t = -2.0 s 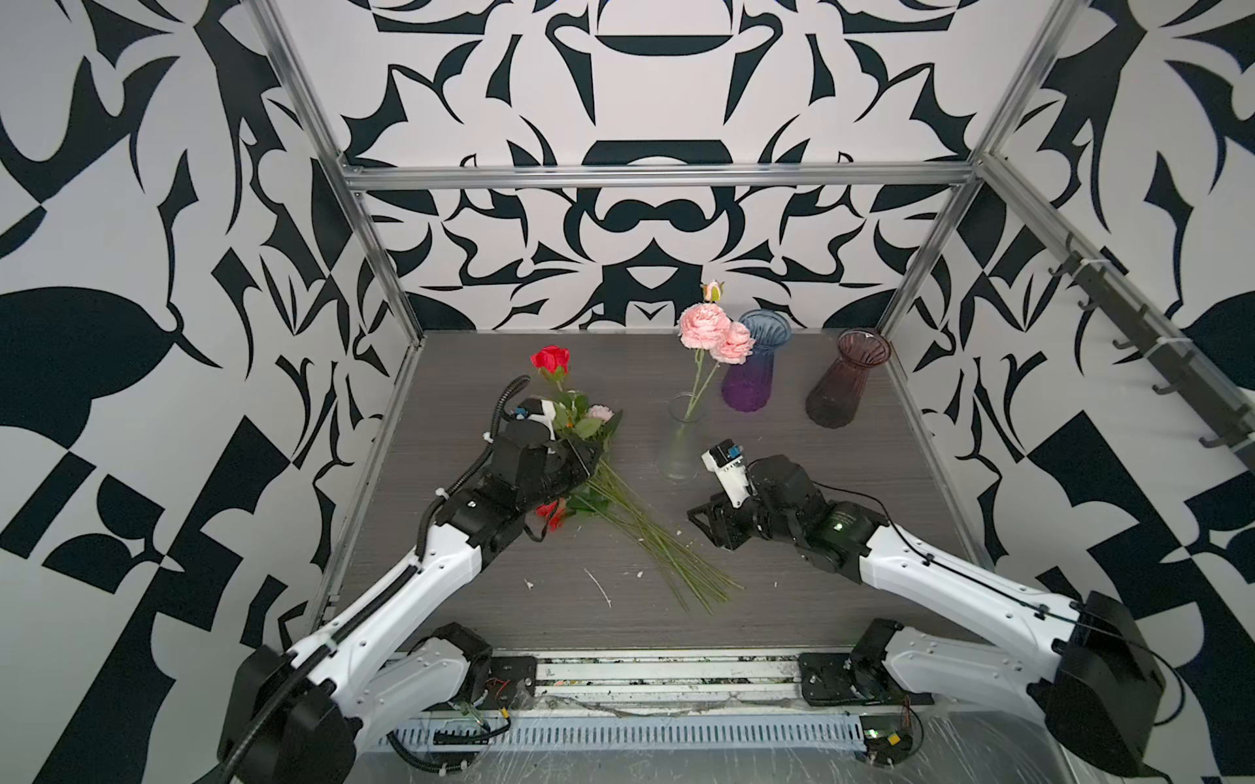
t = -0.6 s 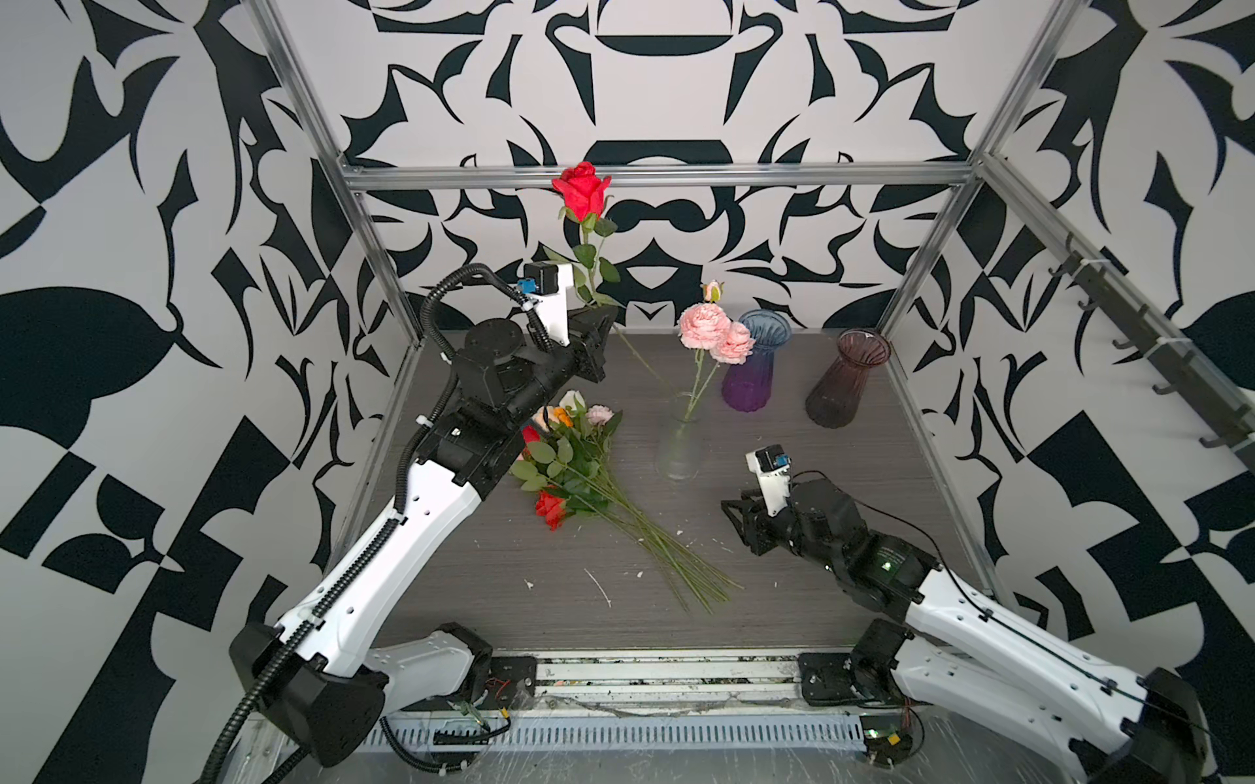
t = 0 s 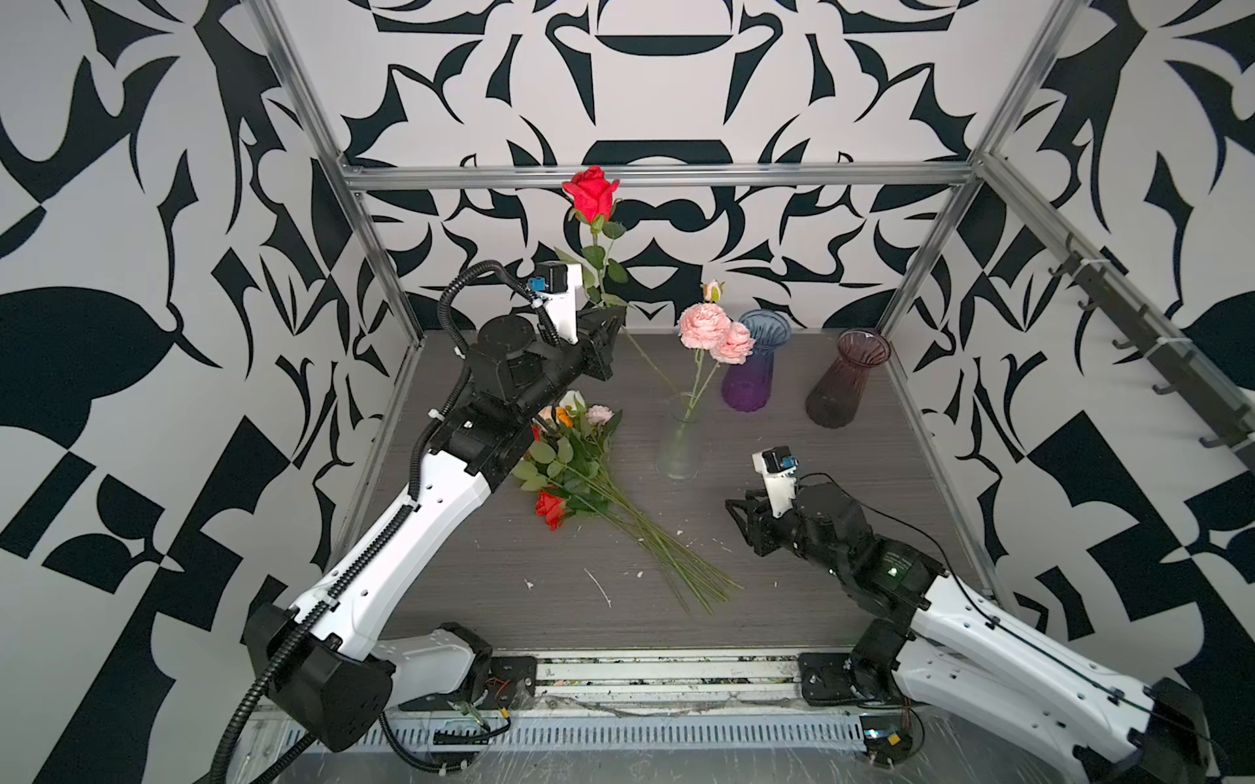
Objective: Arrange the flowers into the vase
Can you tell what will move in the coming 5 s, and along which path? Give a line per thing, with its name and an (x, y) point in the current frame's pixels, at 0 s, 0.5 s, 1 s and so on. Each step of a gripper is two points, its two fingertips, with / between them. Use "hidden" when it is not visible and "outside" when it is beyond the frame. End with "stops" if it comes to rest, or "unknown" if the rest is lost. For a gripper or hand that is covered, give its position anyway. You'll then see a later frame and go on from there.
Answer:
red rose: (608, 282) (616, 290) (652, 322) (653, 334) stops
red rose: (594, 494) (594, 494) (594, 494) (594, 494) (594, 494) (594, 494) (596, 492) (593, 486) (570, 441) (536, 333) (562, 291)
robot's left gripper: (620, 307)/(621, 308) (624, 311)/(626, 312) (628, 324)/(657, 330) (611, 356)/(638, 362) (583, 475)/(601, 470) (577, 493)/(592, 482) (588, 486)/(599, 476) (599, 473)/(600, 472) (575, 431)/(575, 431) (550, 329)/(551, 328) (580, 283)/(581, 283)

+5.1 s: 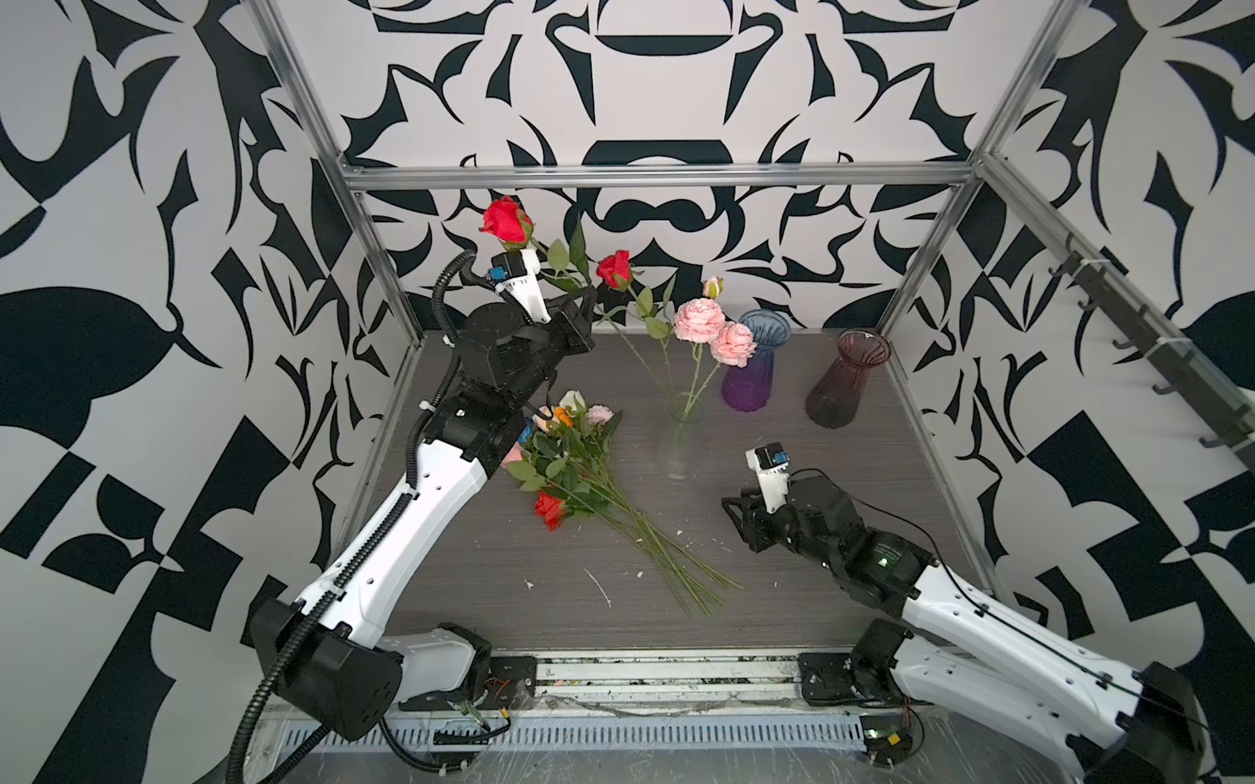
red rose: (575, 286) (602, 308) (639, 342) stops
robot's left gripper: (589, 289)/(590, 289) (622, 313)/(623, 312) (612, 339)/(650, 332) (543, 436)/(587, 430) (551, 508)/(584, 502) stops
robot's right gripper: (723, 502)/(741, 495) (724, 503)/(741, 496) (724, 503)/(741, 496) (722, 506)/(739, 499) (709, 497)/(729, 487) (691, 458)/(713, 447) (675, 435)/(703, 421) (672, 430)/(699, 417) (686, 476)/(705, 467) (644, 521)/(655, 515) (634, 528)/(646, 524)

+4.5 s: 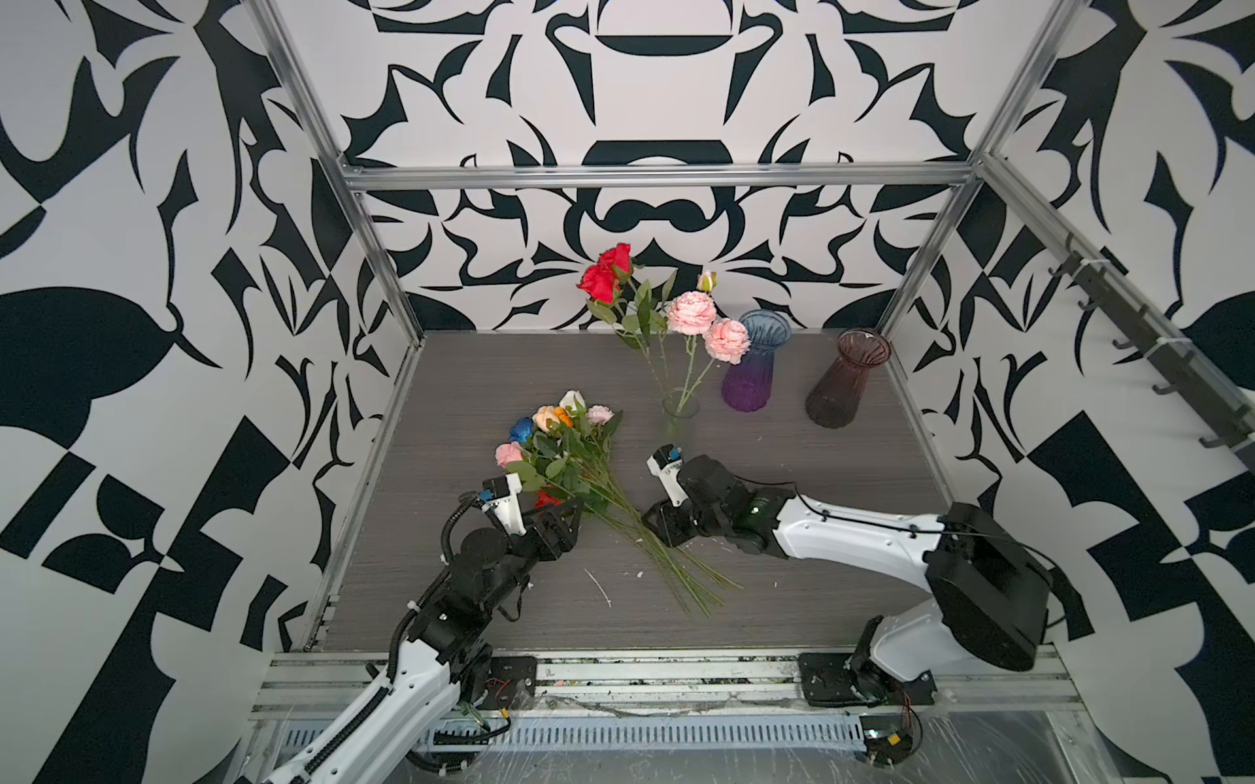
white rose: (606, 472) (606, 472) (606, 472) (604, 466) (600, 453) (590, 438) (577, 443) (569, 447) (569, 414) (631, 301) (686, 218)
robot's left gripper: (554, 504)/(581, 499) (553, 504)/(580, 498) (553, 503)/(579, 498) (552, 504)/(578, 499) (575, 489)/(598, 487) (592, 485)/(605, 480) (596, 477)/(606, 473) (598, 476)/(603, 474) (602, 450)/(603, 450) (648, 284)/(648, 284) (698, 277)/(699, 277)
robot's right gripper: (645, 520)/(656, 514) (634, 528)/(646, 523) (632, 530)/(644, 526) (634, 532)/(638, 530) (639, 515)/(640, 514) (631, 525)/(632, 524) (625, 533)/(626, 533) (621, 538)/(622, 538) (660, 510)/(677, 497) (749, 523)/(760, 520) (747, 521)/(758, 517)

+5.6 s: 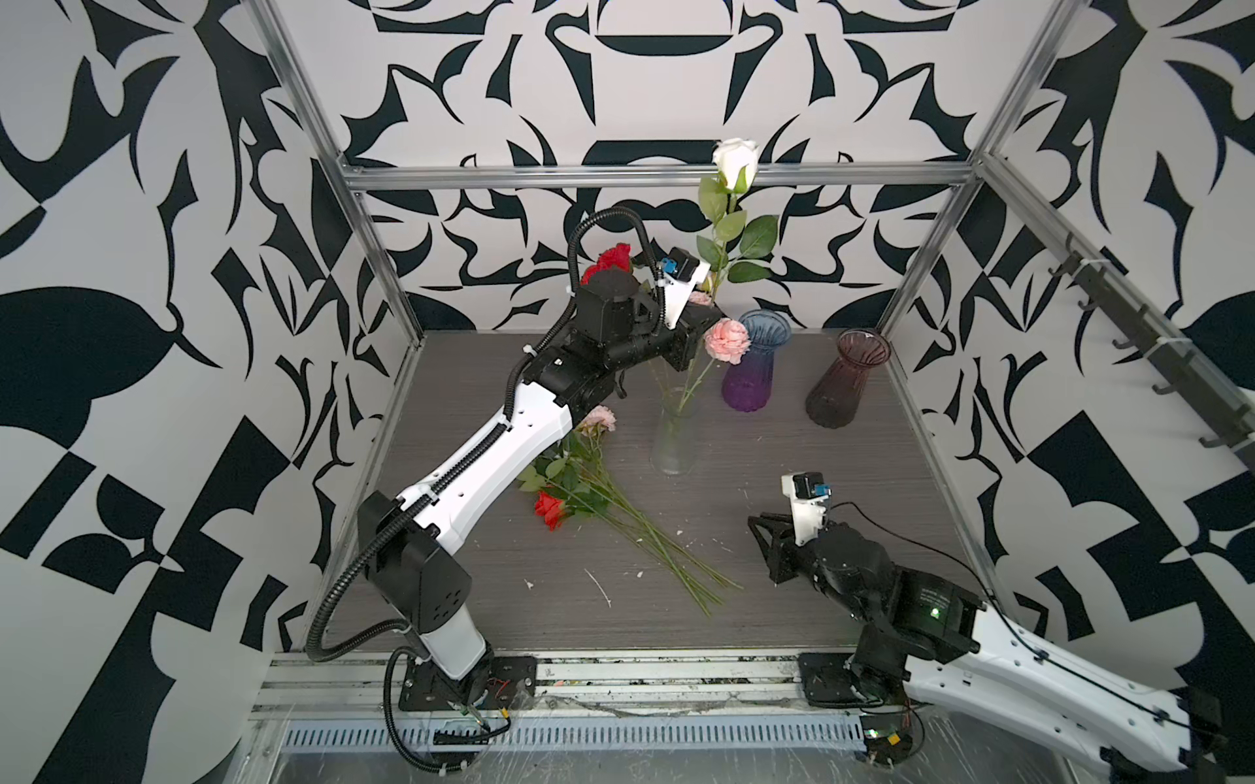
red rose: (649, 329) (649, 329) (650, 328) (651, 327) (651, 327) (648, 324) (626, 309) (593, 290) (573, 272) (569, 262) (573, 261)
red rose: (635, 343) (637, 341) (637, 341) (637, 341) (637, 341) (634, 334) (613, 319) (583, 302) (564, 283) (562, 272) (567, 269)
white rose: (720, 253) (708, 298) (711, 338) (712, 339) (712, 339) (711, 332) (690, 313) (657, 288) (636, 266) stops
clear glass vase: (675, 433) (675, 433) (675, 433) (675, 433) (675, 433) (671, 427) (655, 408) (632, 382) (616, 359) (610, 347) (610, 347)
pink peony sprig: (698, 351) (698, 351) (698, 351) (698, 351) (698, 351) (696, 344) (674, 324) (640, 300) (618, 277) (612, 264) (614, 263)
robot's left gripper: (716, 311)/(717, 312) (702, 326)/(718, 337) (680, 312)/(706, 326) (590, 397)/(617, 412) (566, 500)/(587, 505) stops
robot's right gripper: (748, 521)/(758, 518) (747, 522)/(757, 519) (741, 527)/(752, 523) (699, 507)/(742, 485) (668, 448)/(707, 431) (660, 425)/(689, 412) (645, 408)/(672, 394) (617, 380)/(642, 364) (605, 355)/(629, 339) (596, 343)/(619, 328) (596, 371)/(625, 350)

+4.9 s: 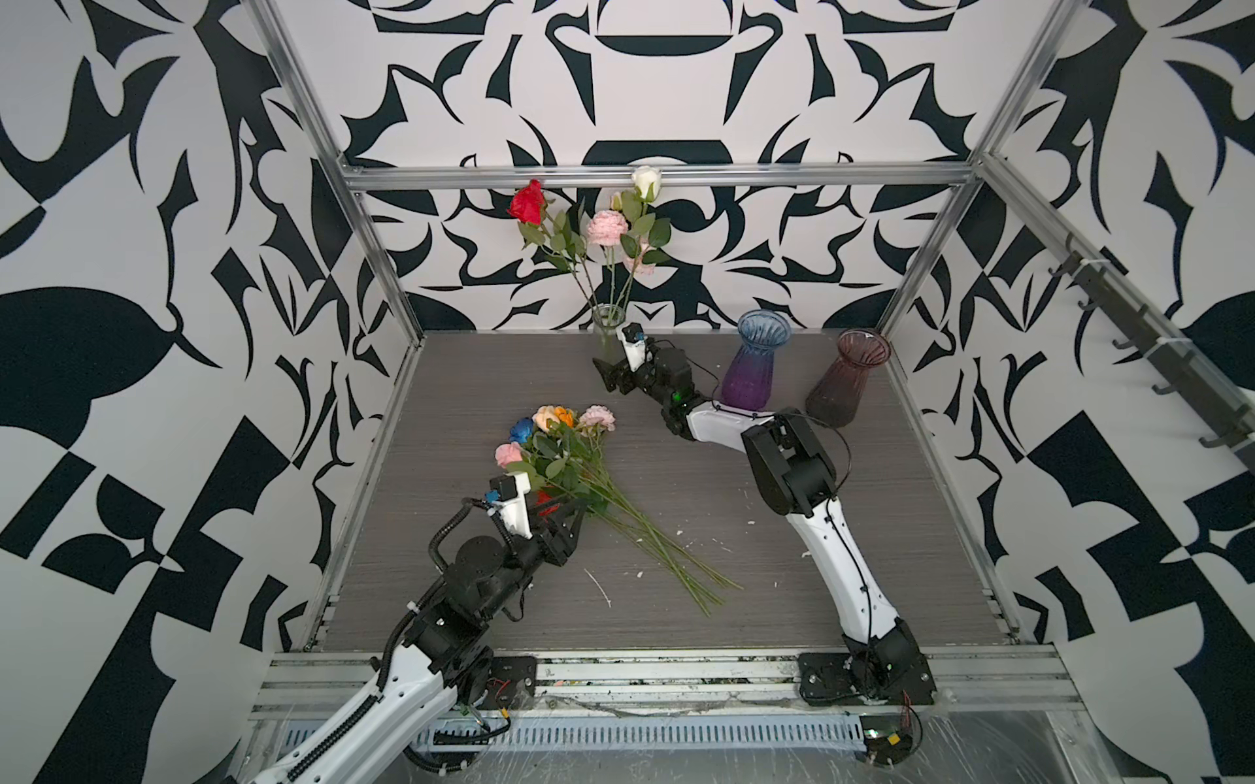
blue and purple vase: (753, 363) (753, 363) (753, 363) (753, 363) (746, 363) (742, 381) (722, 420) (700, 451) stops
robot's right gripper: (594, 359)/(623, 339) (605, 348)/(638, 325) (751, 267)/(790, 272) (764, 322)/(796, 333) (778, 334)/(780, 335) (774, 351)/(777, 352) (767, 393)/(769, 395) (734, 425)/(736, 426) (726, 427)/(736, 434) (736, 411)/(750, 417) (724, 538)/(735, 537)

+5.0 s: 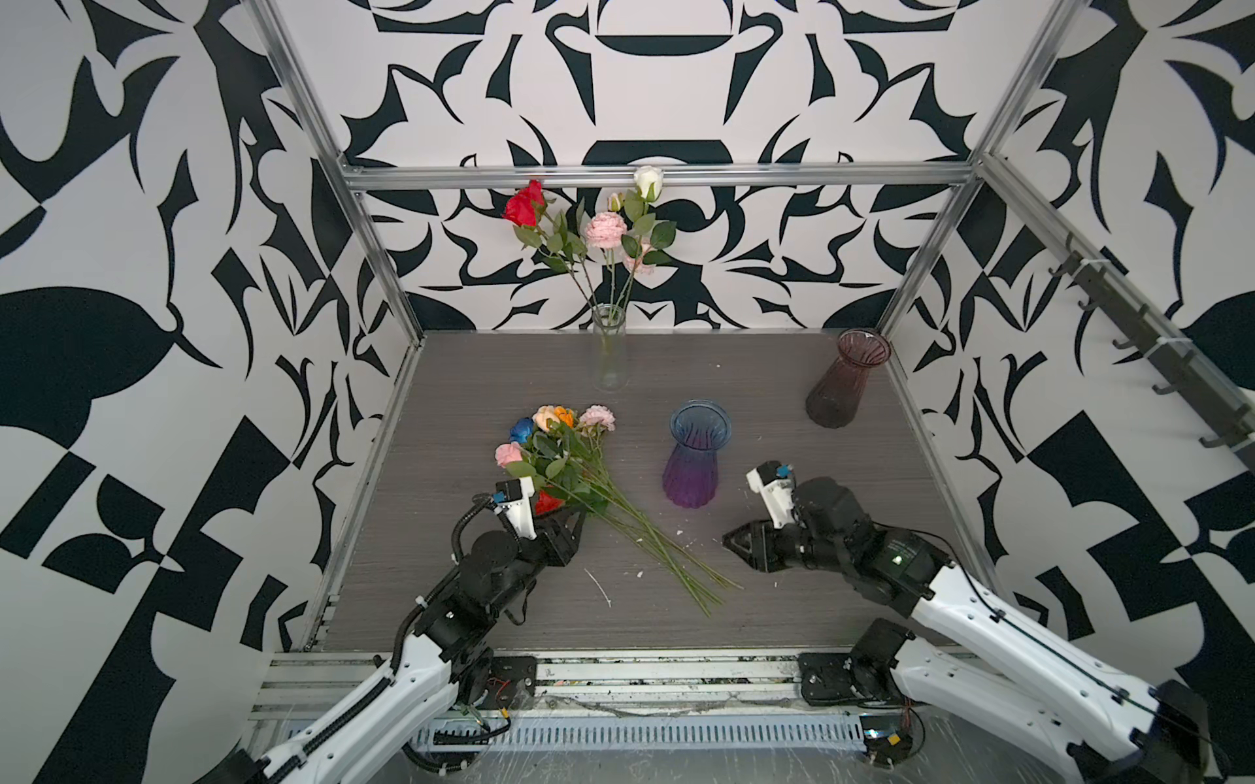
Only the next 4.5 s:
yellow-orange rose: (610, 490) (610, 490) (610, 490) (610, 490) (610, 490) (613, 488) (618, 484) (630, 465) (612, 416) (614, 296)
peach rose: (596, 484) (596, 484) (596, 484) (596, 484) (596, 484) (599, 483) (608, 476) (610, 455) (616, 500) (618, 504)
robot's left gripper: (569, 508)/(585, 507) (613, 490)/(627, 486) (625, 490)/(642, 482) (622, 494)/(639, 485) (620, 498)/(637, 487) (629, 490)/(634, 486) (630, 491)/(632, 489) (636, 467)/(637, 466) (623, 439)/(624, 439) (638, 364)/(638, 365)
robot's right gripper: (724, 538)/(735, 537) (703, 561)/(712, 560) (705, 549)/(714, 548) stops

